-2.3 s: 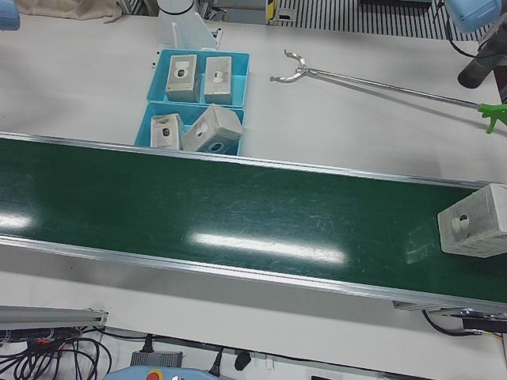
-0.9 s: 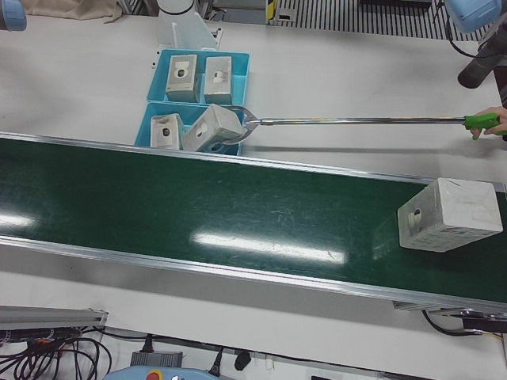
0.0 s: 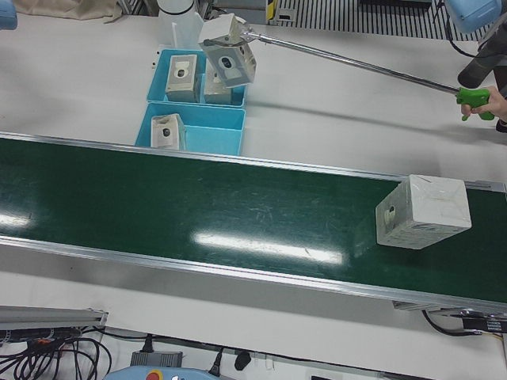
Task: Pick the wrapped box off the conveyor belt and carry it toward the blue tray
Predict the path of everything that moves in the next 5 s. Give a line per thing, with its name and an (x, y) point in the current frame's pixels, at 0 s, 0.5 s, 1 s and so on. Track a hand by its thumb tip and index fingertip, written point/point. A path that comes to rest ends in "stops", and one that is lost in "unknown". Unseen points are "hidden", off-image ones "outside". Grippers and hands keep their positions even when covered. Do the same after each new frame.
large plastic-wrapped box: (422, 212) (408, 210) (394, 209) (379, 207) (364, 205) (348, 203) (330, 201) (312, 199) (297, 198) (281, 196) (260, 194)
small grey box with holes: (227, 50) (224, 47) (220, 45) (210, 48) (199, 53) (189, 57) stops
metal reacher tool with green handle: (356, 63) (355, 71) (353, 78) (366, 86) (383, 93) (398, 99) stops

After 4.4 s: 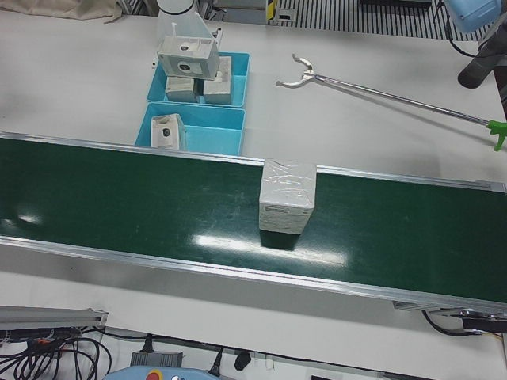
large plastic-wrapped box: (287, 196) (266, 194) (247, 192) (230, 190) (214, 189) (200, 187) (186, 185) (176, 184) (163, 183) (147, 181) (130, 179)

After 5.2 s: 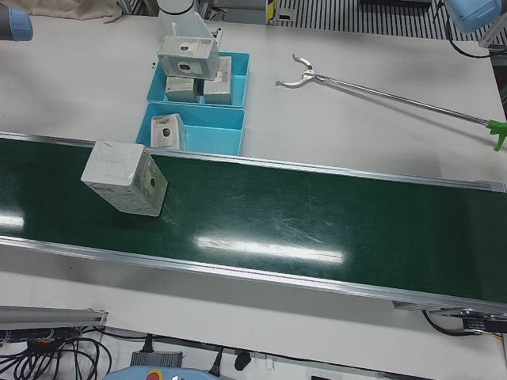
large plastic-wrapped box: (124, 178) (113, 177) (102, 175) (87, 174) (72, 172) (58, 171) (45, 169) (39, 167) (36, 126) (32, 68) (107, 59)
five-fingered robot hand: outside outside outside outside (8, 105)/(2, 192) (15, 108)/(9, 202) (28, 112)/(23, 219) (33, 113)/(32, 220) (30, 86)/(30, 173) (24, 48)/(23, 108) (88, 41)/(111, 84)

